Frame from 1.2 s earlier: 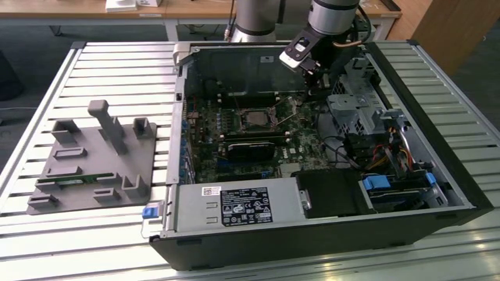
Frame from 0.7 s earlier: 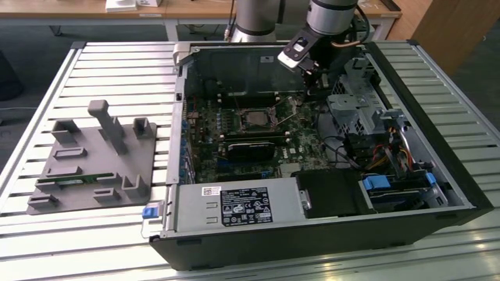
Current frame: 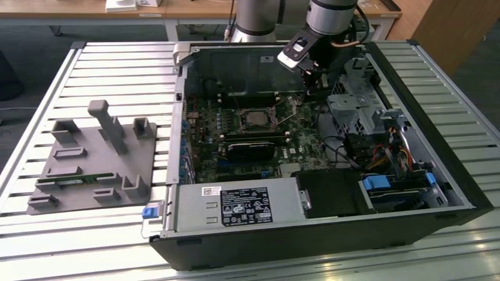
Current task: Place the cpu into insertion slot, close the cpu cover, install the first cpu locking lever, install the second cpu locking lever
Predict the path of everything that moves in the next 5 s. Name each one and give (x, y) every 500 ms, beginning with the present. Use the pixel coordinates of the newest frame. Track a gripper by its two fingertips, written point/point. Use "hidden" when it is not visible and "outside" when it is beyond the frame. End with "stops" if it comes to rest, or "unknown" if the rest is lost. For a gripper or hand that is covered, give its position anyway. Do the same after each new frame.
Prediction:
gripper: (306, 104)/(306, 103) (306, 104)/(306, 103) (305, 104)/(305, 103) (304, 104)/(304, 104) (304, 104)/(304, 104) (304, 105)/(304, 105) (303, 107)/(303, 106) (303, 108)/(303, 107) (300, 109)/(300, 109) (296, 109)/(296, 109) (293, 109)/(293, 109)

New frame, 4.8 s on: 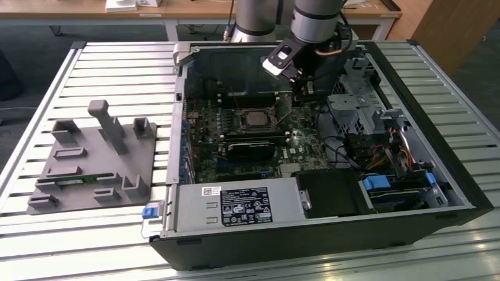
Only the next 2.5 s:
metal CPU socket cover: (280, 109) (279, 109) (278, 108) (276, 108) (272, 108) (268, 108)
gripper: (294, 109)/(294, 109) (293, 108)/(293, 108) (291, 107)/(291, 107) (286, 107)/(286, 107) (282, 107)/(282, 107) (280, 108)/(279, 108)

